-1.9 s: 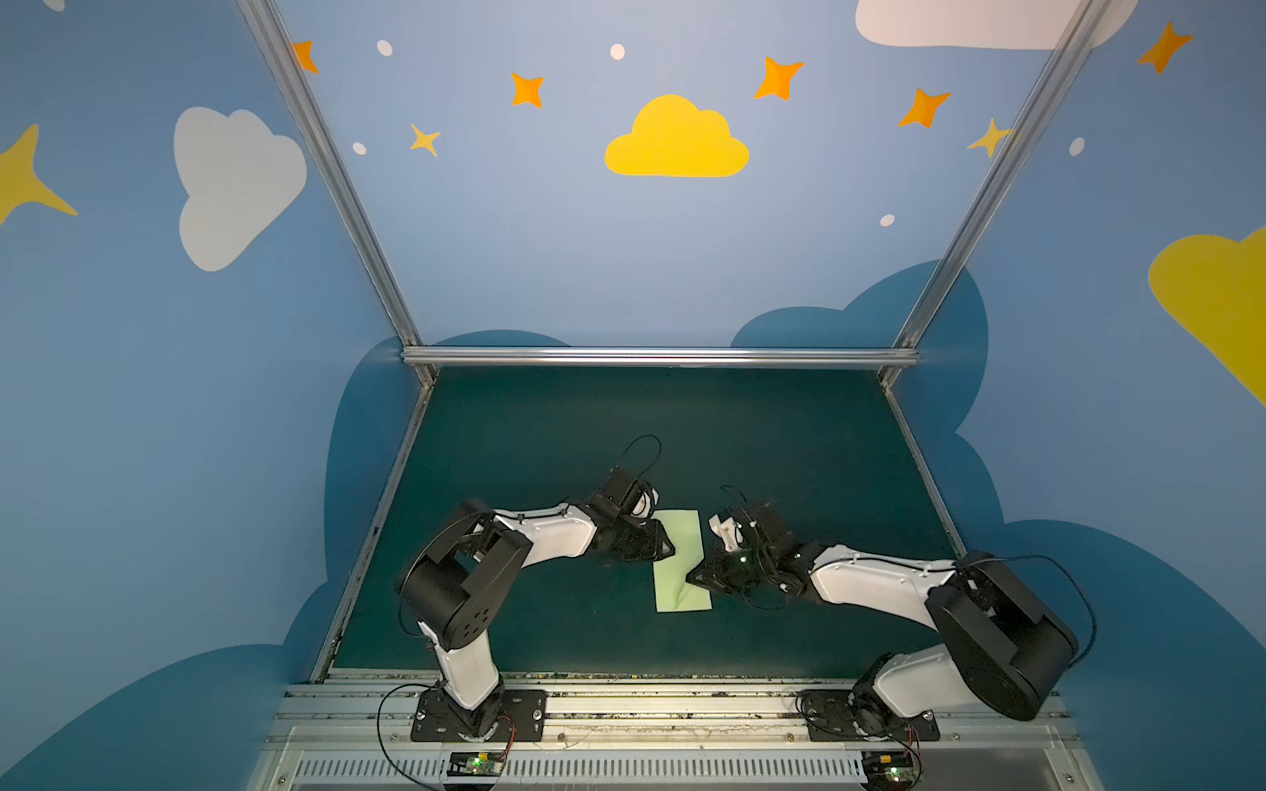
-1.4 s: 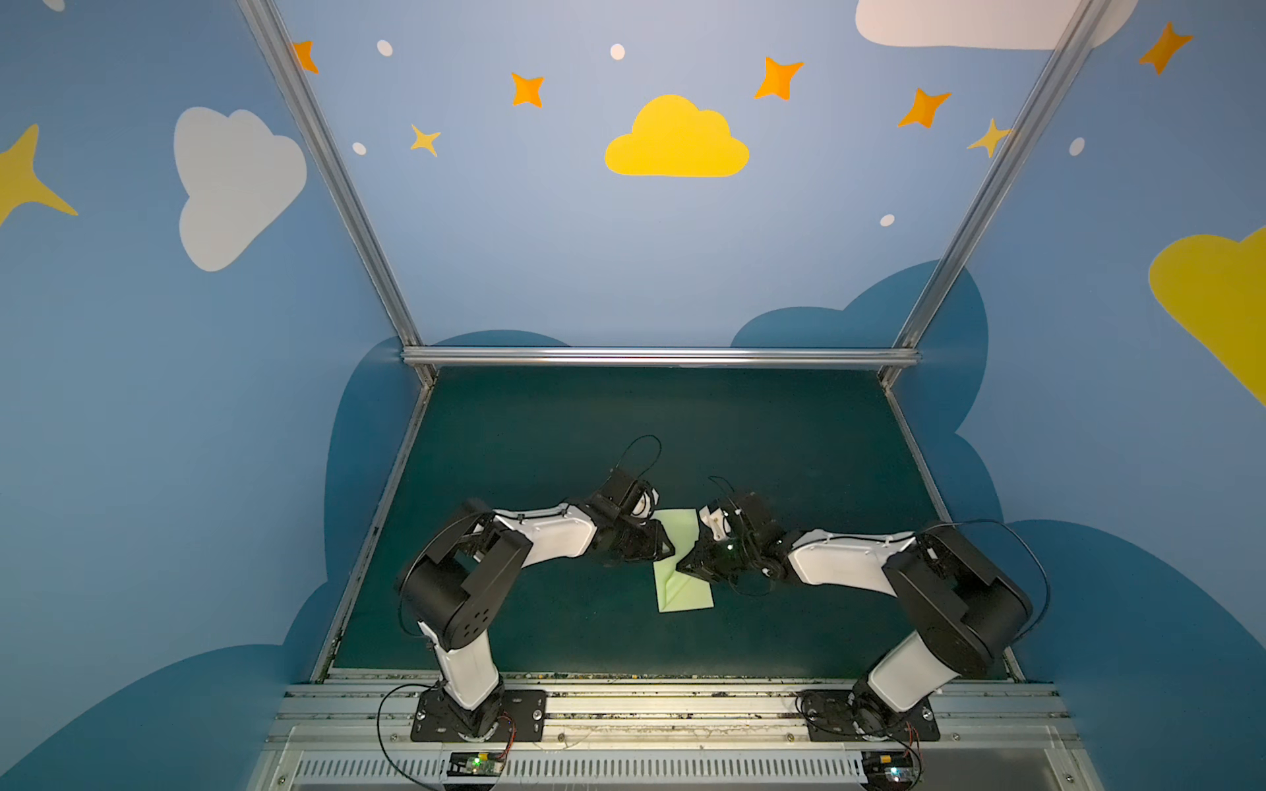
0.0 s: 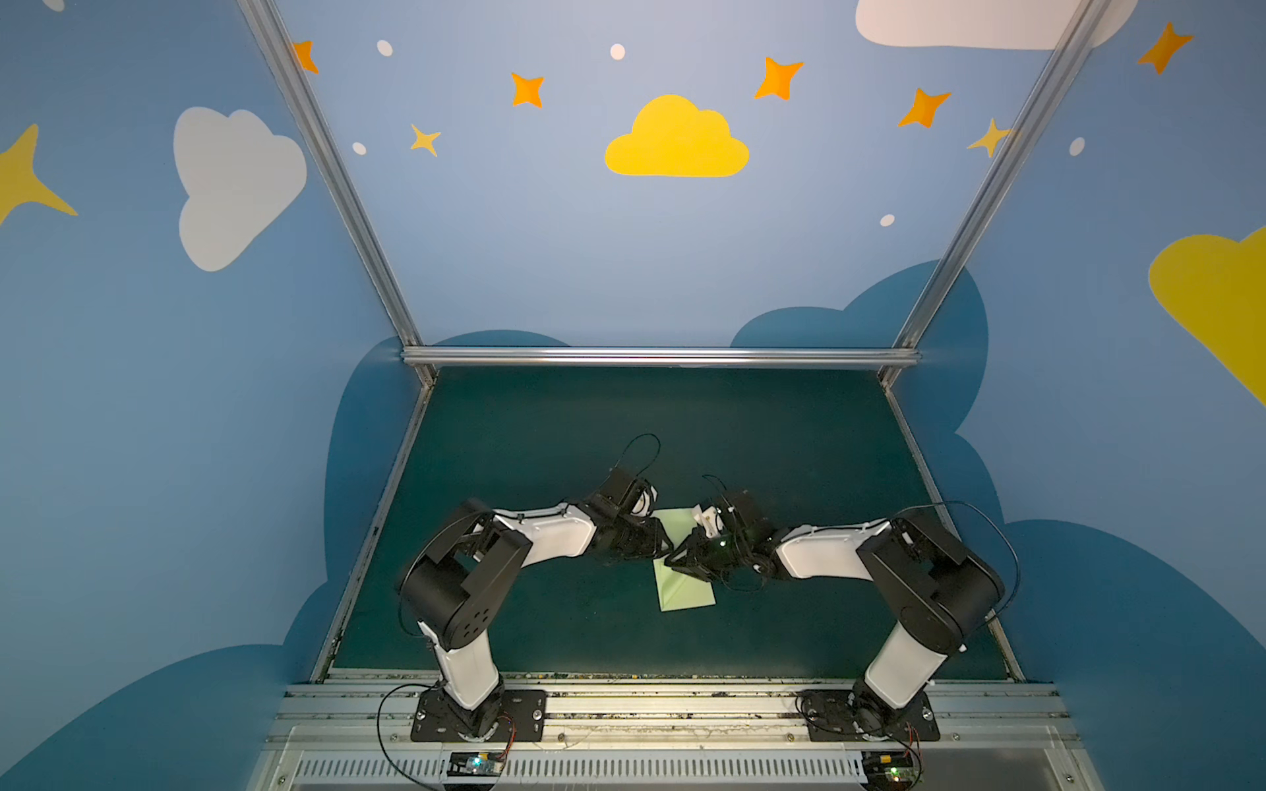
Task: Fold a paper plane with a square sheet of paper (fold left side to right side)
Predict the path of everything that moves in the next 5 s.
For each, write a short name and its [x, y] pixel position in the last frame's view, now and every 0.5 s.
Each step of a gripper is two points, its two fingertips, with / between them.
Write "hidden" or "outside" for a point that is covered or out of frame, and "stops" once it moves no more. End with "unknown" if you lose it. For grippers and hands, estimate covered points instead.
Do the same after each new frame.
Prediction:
right gripper: [663, 560]/[667, 566] [663, 561]/[667, 567] [663, 562]/[667, 568] [663, 562]/[667, 568] [663, 562]/[667, 568] [663, 558]/[667, 565] [664, 555]/[668, 562] [668, 556]/[672, 564] [684, 578]/[688, 585] [696, 594]/[700, 600] [695, 590]/[699, 596]

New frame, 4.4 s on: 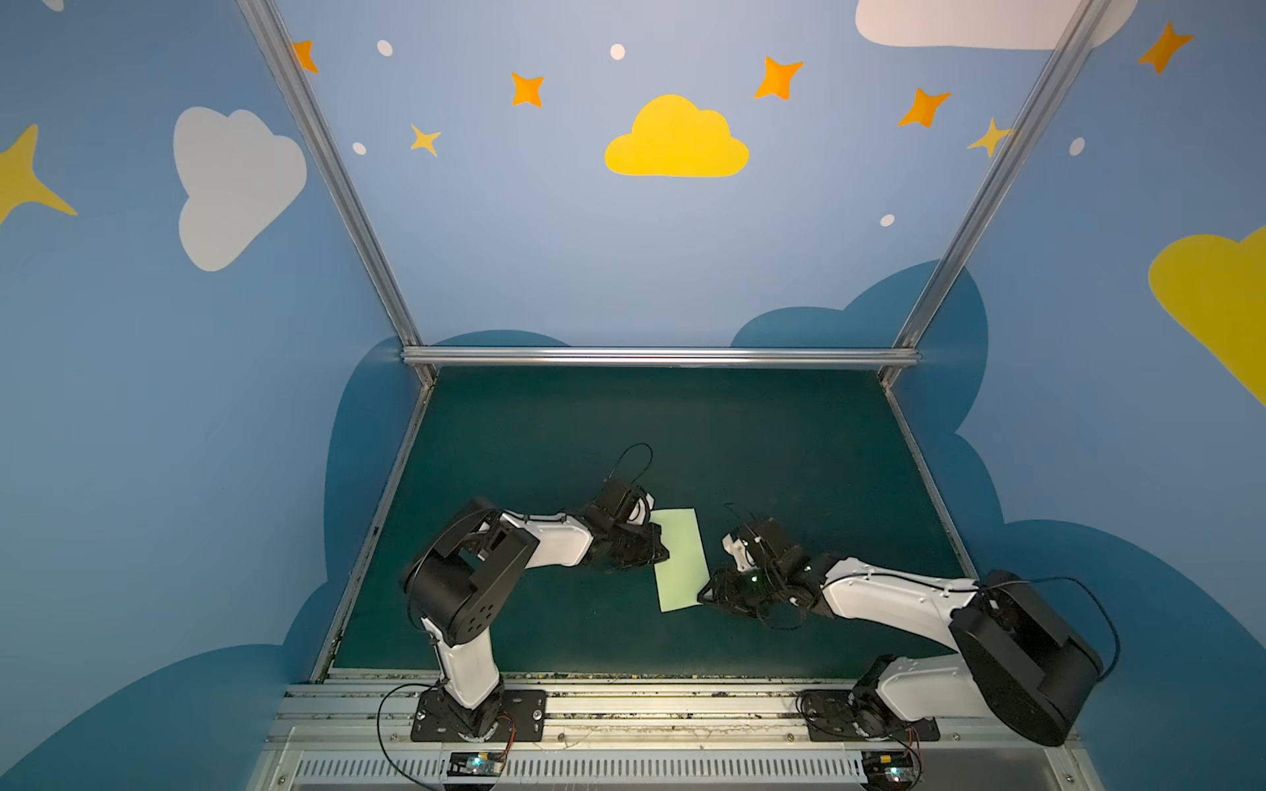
left gripper: [671, 554]/[667, 560] [671, 554]/[667, 560] [671, 554]/[667, 560] [671, 554]/[667, 560] [669, 557]/[665, 563] [674, 521]/[670, 527] [668, 522]/[664, 527] stops
right gripper: [696, 595]/[700, 601] [695, 591]/[699, 597] [694, 586]/[699, 592] [691, 584]/[695, 591] [690, 583]/[694, 591] [696, 587]/[700, 595] [689, 586]/[693, 593] [681, 581]/[685, 587] [674, 561]/[678, 567] [678, 571]/[683, 577] [688, 583]/[692, 589]

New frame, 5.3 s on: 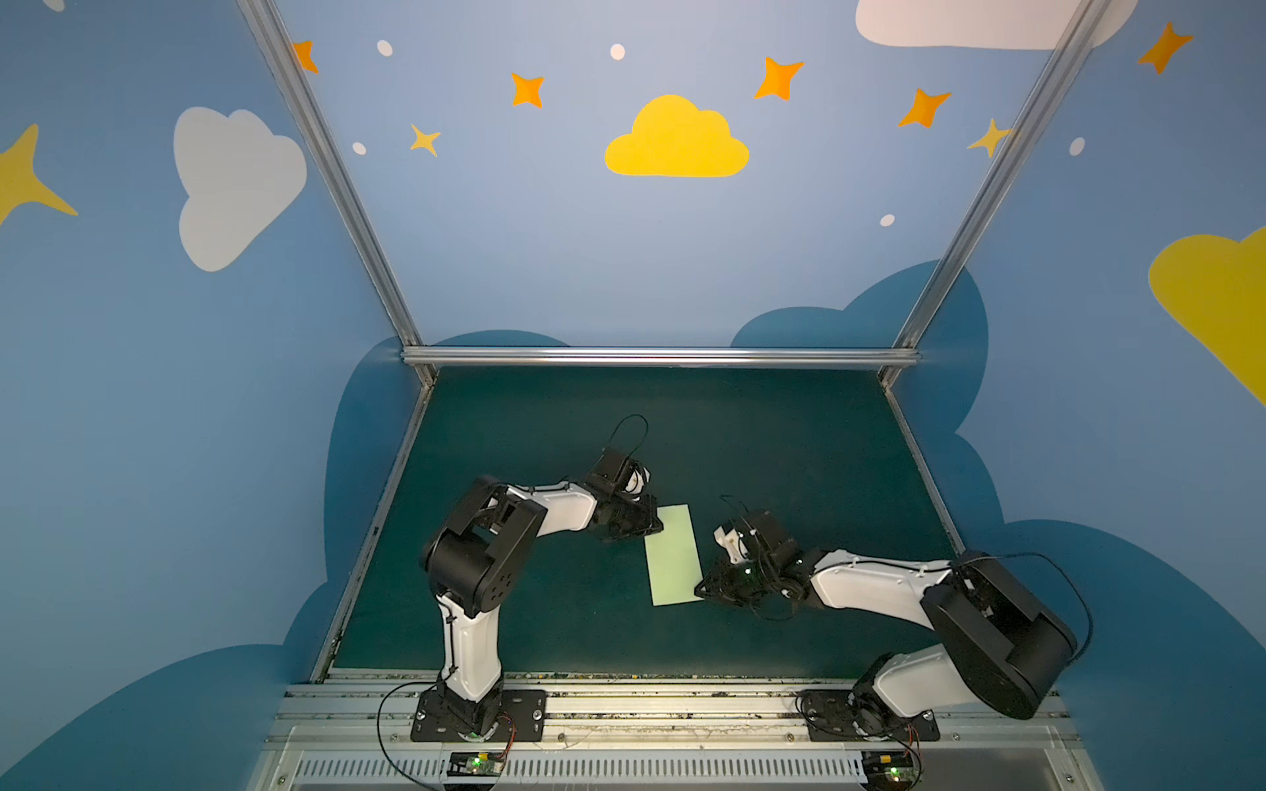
left gripper: [665, 526]/[661, 530] [665, 526]/[661, 530] [665, 526]/[661, 530] [665, 526]/[661, 530] [665, 526]/[661, 530] [665, 526]/[661, 530] [662, 547]/[658, 552] [660, 569]/[656, 574] [664, 583]/[660, 589] stops
right gripper: [694, 589]/[698, 595] [677, 577]/[680, 583] [663, 566]/[667, 571] stops

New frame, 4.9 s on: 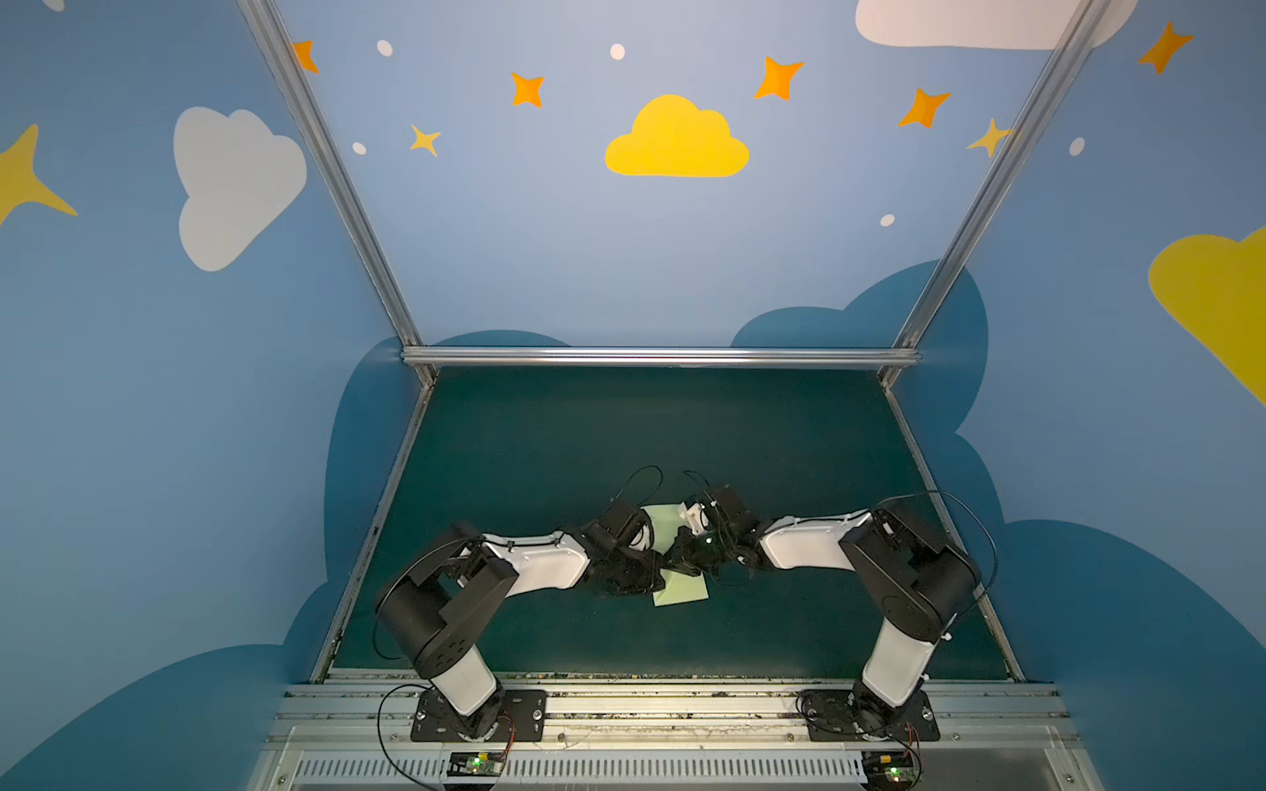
right gripper: [659, 564]/[663, 570] [669, 546]/[672, 552] [669, 577]/[672, 583] [669, 571]/[672, 577] [684, 550]/[688, 556] [702, 546]/[707, 552] [672, 562]/[677, 570] stops

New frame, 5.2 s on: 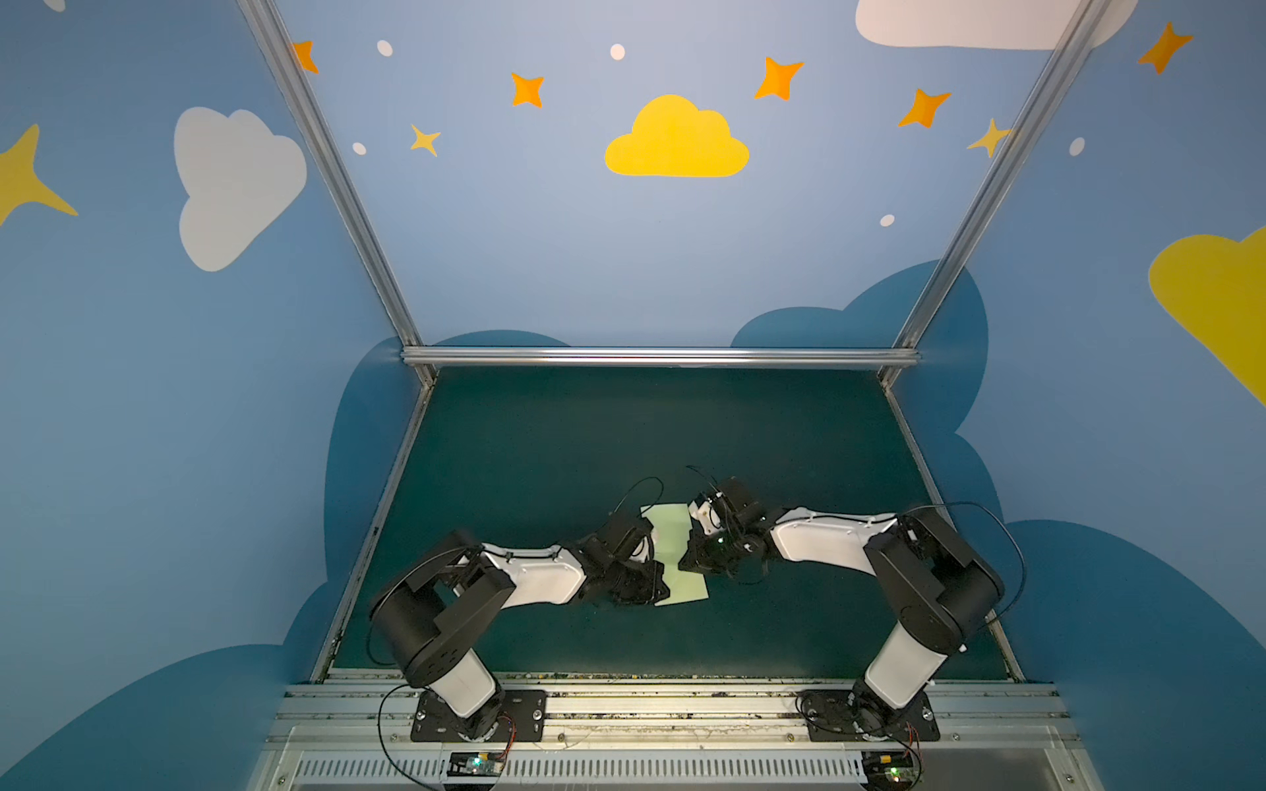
light green paper: [672, 554] [672, 554] [672, 554] [672, 554] [672, 554] [672, 554] [672, 554] [672, 553] [672, 552] [686, 539] [704, 547]
left gripper: [671, 591]/[667, 597] [670, 589]/[666, 595] [675, 579]/[671, 585] [673, 581]/[669, 587] [675, 579]/[671, 585] [675, 571]/[671, 577] [674, 555]/[670, 561] [663, 560]/[659, 566] [665, 560]/[661, 566] [660, 537]/[657, 548] [633, 511]/[629, 528]
right gripper: [677, 564]/[680, 570] [677, 564]/[680, 570] [677, 564]/[680, 570] [681, 560]/[685, 566] [699, 545]/[704, 553] [719, 542]/[723, 553] [720, 566]/[721, 577] [693, 575]/[701, 582] [683, 560]/[686, 566] [696, 531]/[699, 537] [752, 507]/[754, 529]

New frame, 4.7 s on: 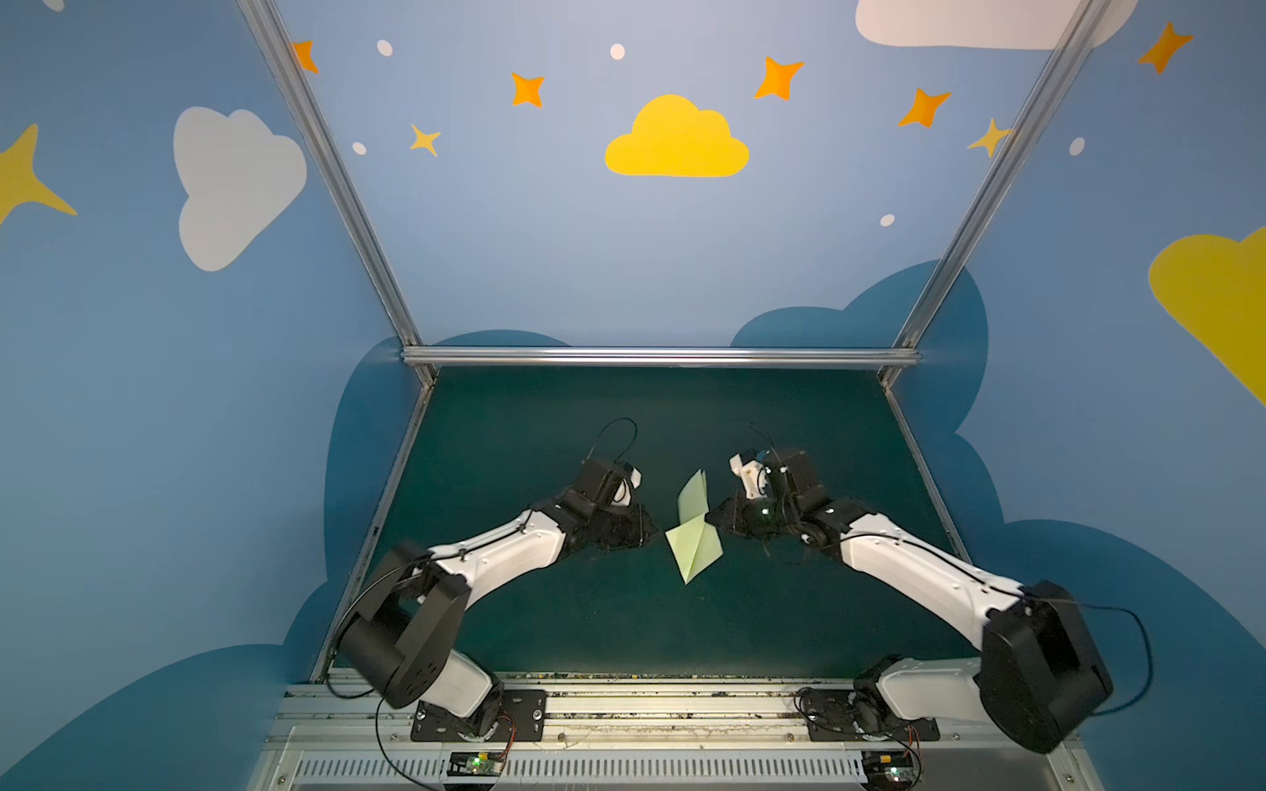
light green paper: [694, 530] [710, 558] [692, 565] [673, 573] [659, 579] stops
left gripper: [657, 522]/[655, 536] [617, 504]/[611, 522] [634, 530]/[629, 544] [651, 557]/[647, 566] [664, 577]/[660, 583] [662, 574]/[658, 580] stops
right gripper: [704, 516]/[708, 522] [783, 500]/[785, 534] [754, 530]/[754, 557] [725, 560]/[722, 579] [700, 583]/[694, 596] [687, 579]/[685, 589] [675, 575]/[676, 583] [657, 568]/[661, 573] [663, 570]/[667, 575] [649, 617]/[655, 623] [655, 635]/[659, 643]

